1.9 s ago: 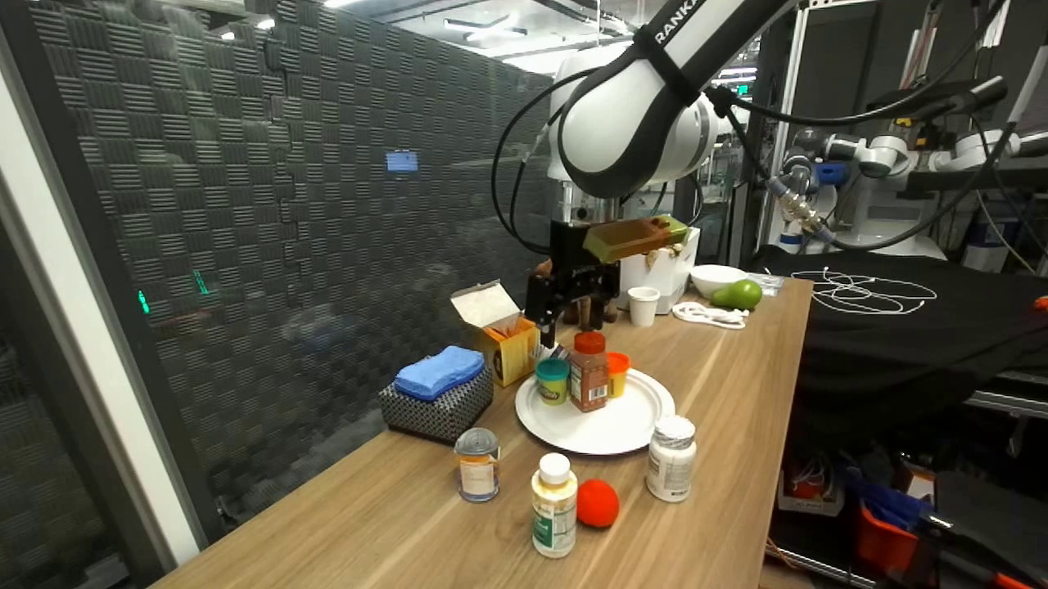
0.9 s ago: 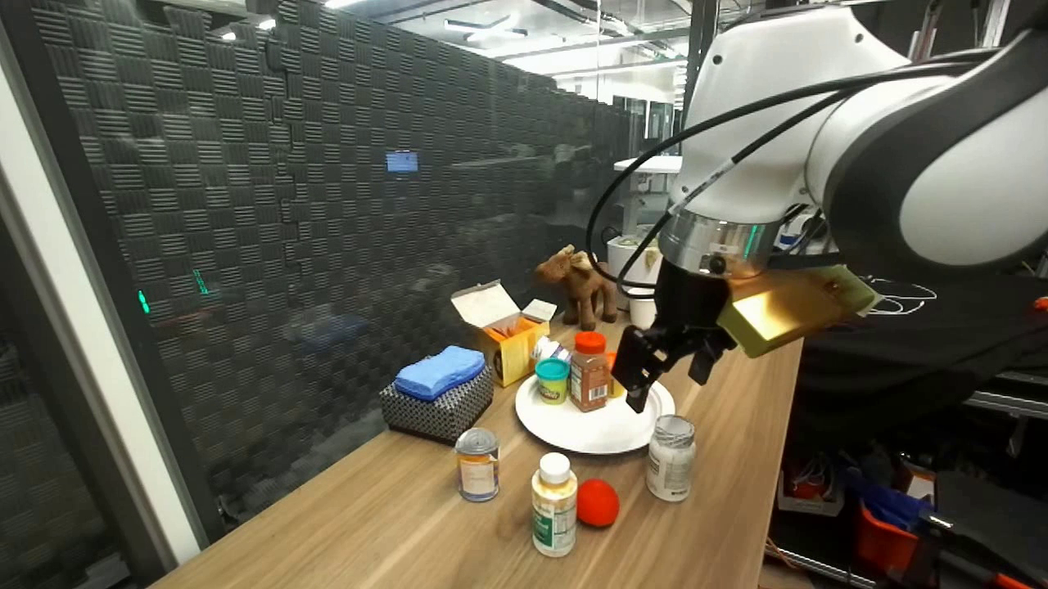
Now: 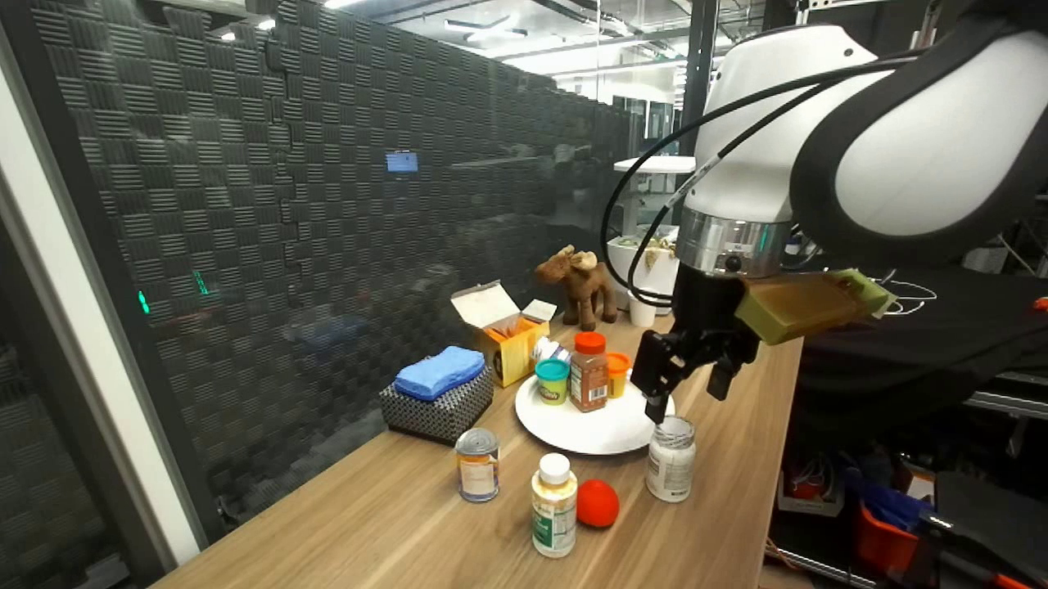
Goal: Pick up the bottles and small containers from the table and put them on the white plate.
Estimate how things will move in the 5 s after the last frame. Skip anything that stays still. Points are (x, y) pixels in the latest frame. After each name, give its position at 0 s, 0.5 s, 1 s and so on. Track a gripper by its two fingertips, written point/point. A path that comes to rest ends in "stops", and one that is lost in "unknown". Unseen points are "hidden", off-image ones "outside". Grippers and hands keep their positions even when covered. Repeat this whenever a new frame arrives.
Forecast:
white pill bottle: (670, 460) (670, 460) (666, 460) (673, 460) (673, 460) (667, 455) (649, 406) (641, 373) (645, 367) stops
gripper: (713, 397)/(656, 419) (709, 399)/(655, 425) (698, 405)/(647, 433) (685, 406)/(634, 436) (686, 418)/(642, 445) (676, 426)/(652, 441) (658, 375)/(632, 386) (651, 348)/(625, 357) (651, 342)/(628, 351) (657, 342)/(638, 352) (656, 348)/(638, 356)

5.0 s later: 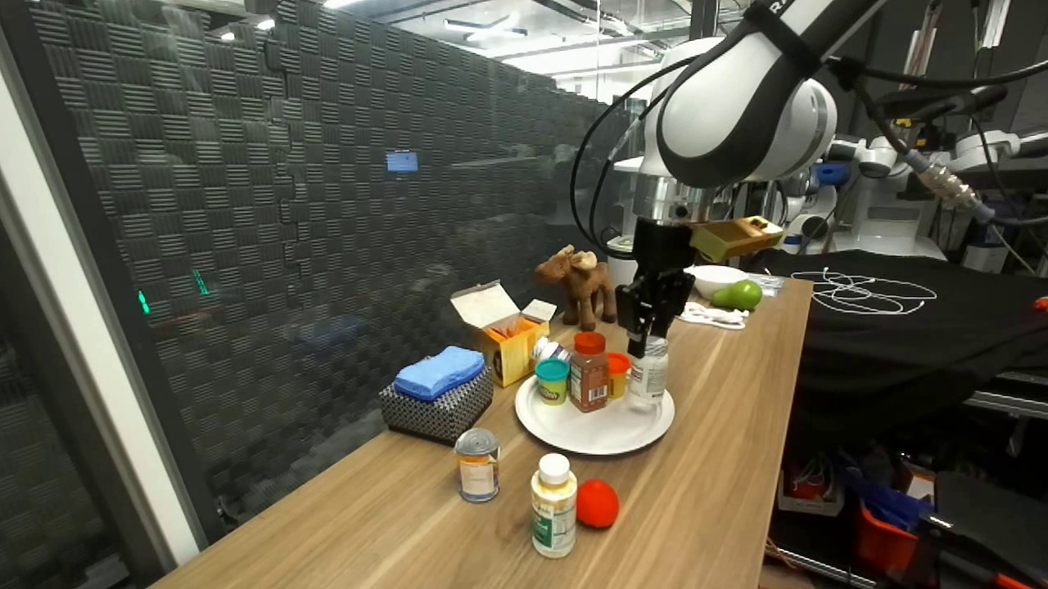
white pill bottle: (649, 370) (641, 380) (638, 383) stops
gripper: (656, 348)/(638, 356) (648, 359)/(631, 368) (644, 361)/(625, 372) (642, 342)/(606, 362) (646, 320)/(604, 344) (613, 371)/(562, 413) (585, 420)/(526, 475) (585, 402)/(528, 446) (593, 404)/(538, 447) (582, 429)/(525, 479) (571, 435)/(512, 487)

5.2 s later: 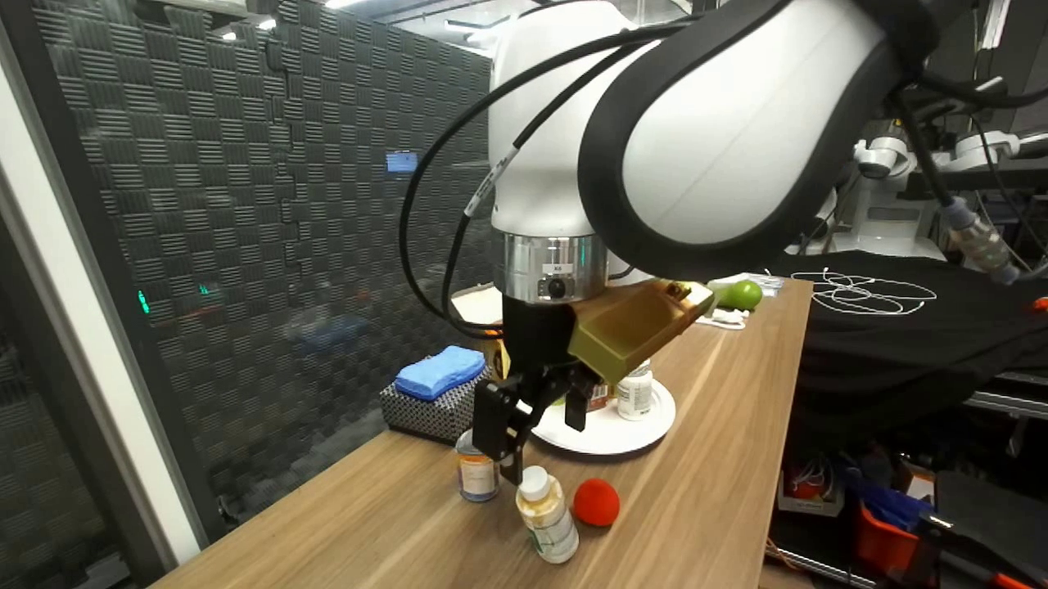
yellowish bottle with green label: (547, 515) (557, 524) (560, 527) (560, 527) (563, 523) (556, 512) (546, 499) (561, 442) (585, 369) (606, 361) (624, 374)
gripper: (571, 428)/(513, 477) (578, 413)/(520, 455) (574, 418)/(517, 464) (576, 444)/(514, 497) (587, 459)/(532, 508) (575, 484)/(545, 513) (565, 482)/(532, 511) (557, 381)/(524, 401) (598, 328)/(569, 340) (620, 335)/(594, 348) (636, 349)/(612, 362)

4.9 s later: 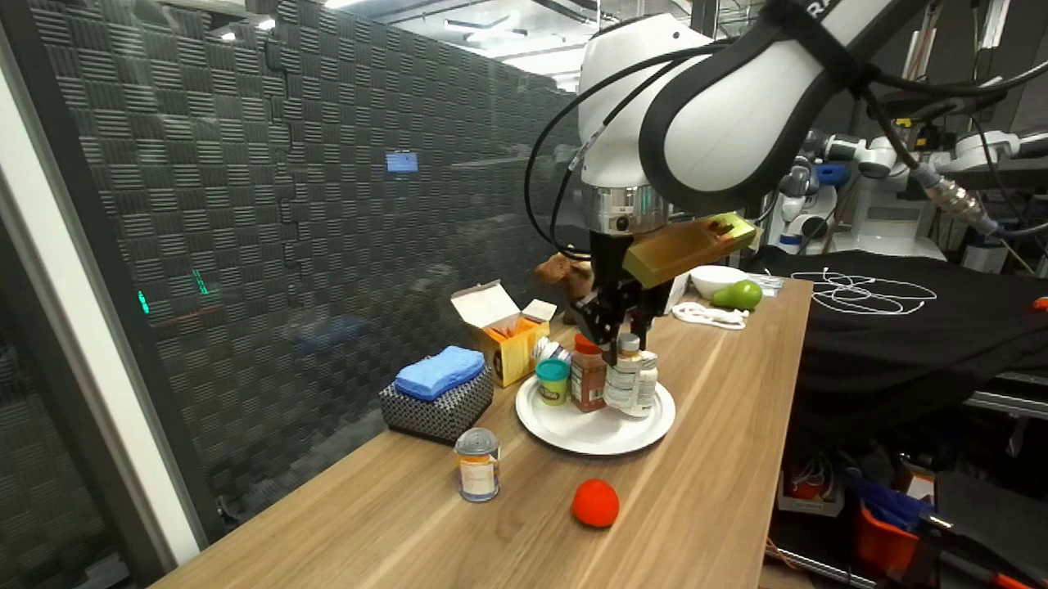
yellowish bottle with green label: (624, 373) (623, 381) (623, 388) (621, 394) (616, 404) stops
gripper: (636, 348)/(611, 361) (639, 359)/(615, 372) (636, 367)/(613, 379) (635, 364)/(609, 380) (640, 362)/(595, 391) (612, 345)/(568, 381) (578, 375)/(537, 427) (524, 420)/(493, 481) (500, 414)/(473, 467) (509, 396)/(488, 441) (516, 397)/(497, 438)

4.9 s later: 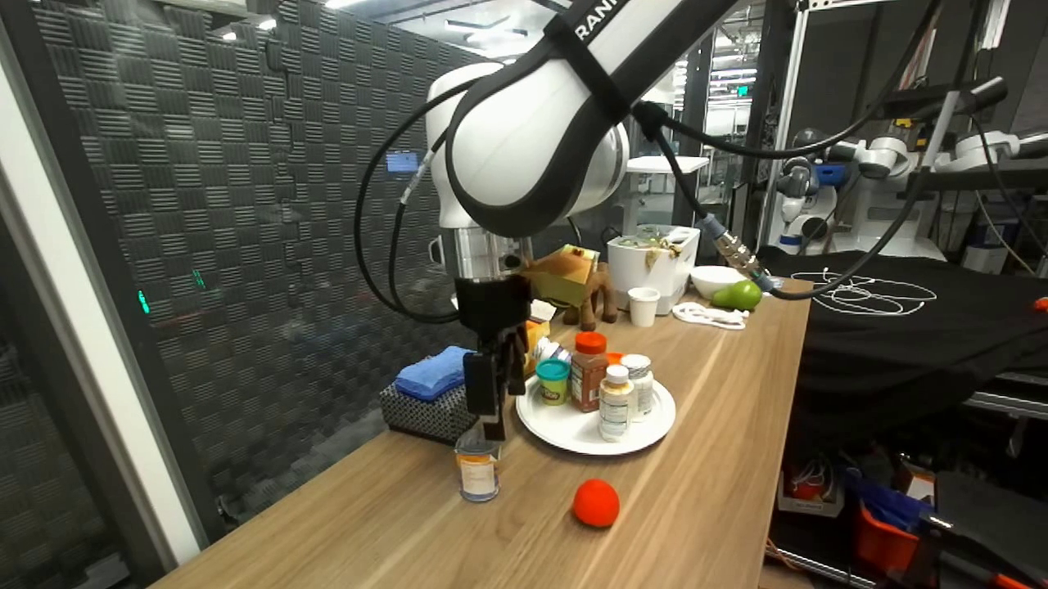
small tin can with orange label: (477, 465) (477, 465) (477, 465) (477, 465) (477, 465) (477, 465) (476, 465) (475, 466) (477, 455) (513, 398) (543, 403)
gripper: (517, 394)/(498, 436) (515, 403)/(495, 445) (515, 405)/(495, 447) (518, 422)/(501, 469) (503, 425)/(488, 476) (496, 407)/(478, 457) (487, 424)/(469, 472) (478, 444)/(468, 470) (480, 434)/(467, 458) (517, 378)/(502, 397) (553, 386)/(539, 403)

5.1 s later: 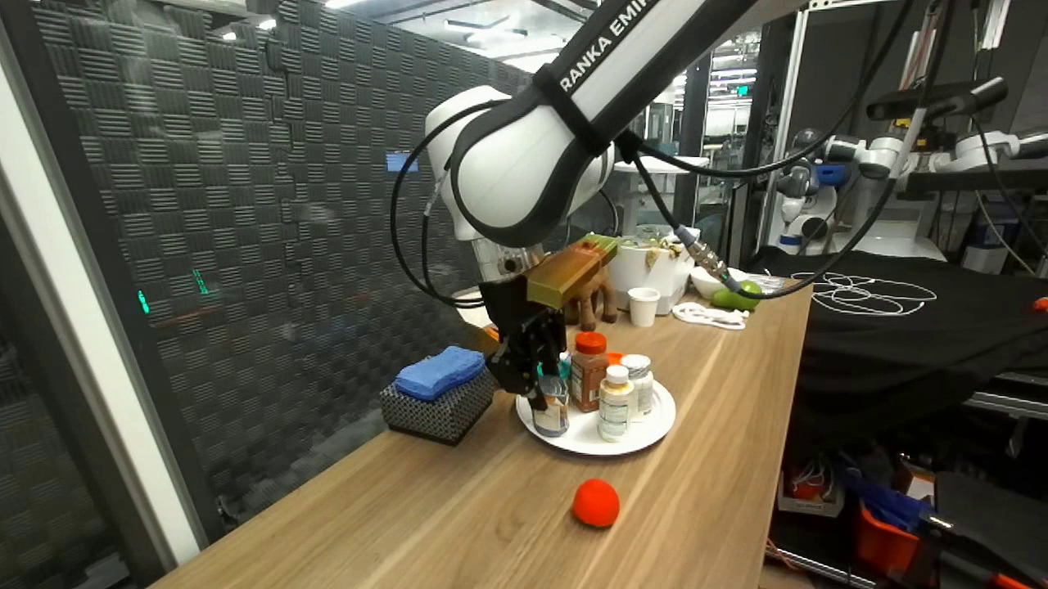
gripper: (555, 390)/(541, 407) (555, 383)/(540, 400) (560, 379)/(546, 395) (564, 364)/(531, 401) (548, 354)/(513, 398) (510, 365)/(474, 423) (520, 451)/(480, 518) (556, 460)/(510, 526) (584, 421)/(535, 476) (603, 431)/(557, 479) (612, 457)/(572, 509)

